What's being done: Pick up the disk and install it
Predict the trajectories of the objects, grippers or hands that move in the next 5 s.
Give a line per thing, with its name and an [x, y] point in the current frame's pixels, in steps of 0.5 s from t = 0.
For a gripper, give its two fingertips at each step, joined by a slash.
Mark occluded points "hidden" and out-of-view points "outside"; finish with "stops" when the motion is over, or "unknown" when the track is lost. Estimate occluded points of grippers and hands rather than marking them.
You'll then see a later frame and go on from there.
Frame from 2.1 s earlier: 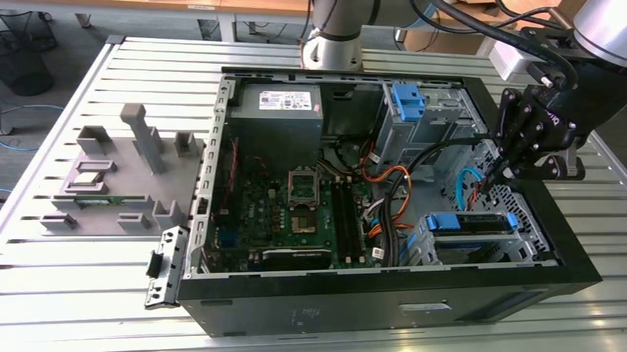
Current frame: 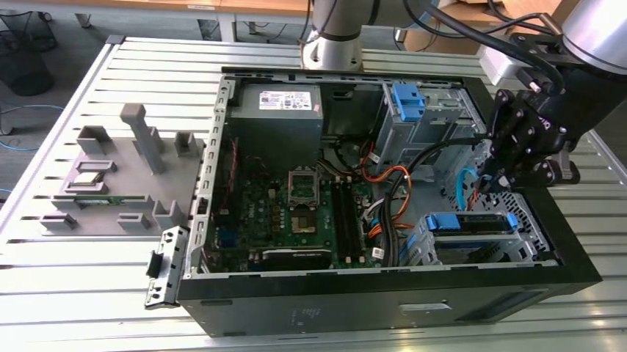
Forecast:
gripper: [484, 178]/[490, 191] [482, 178]/[488, 192] [483, 180]/[489, 194] [483, 180]/[488, 194] [483, 180]/[487, 194] [483, 181]/[488, 195] [485, 185]/[490, 199] [486, 185]/[491, 199] stops

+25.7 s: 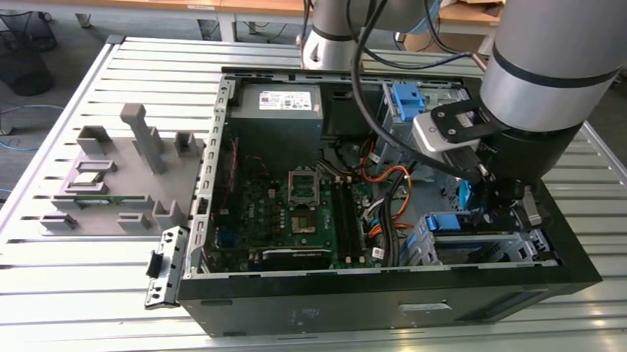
gripper: [475, 210]/[483, 224] [478, 206]/[486, 221] [482, 203]/[490, 217] [485, 199]/[493, 214] [485, 199]/[493, 213] [475, 200]/[483, 215] [464, 202]/[472, 216] stops

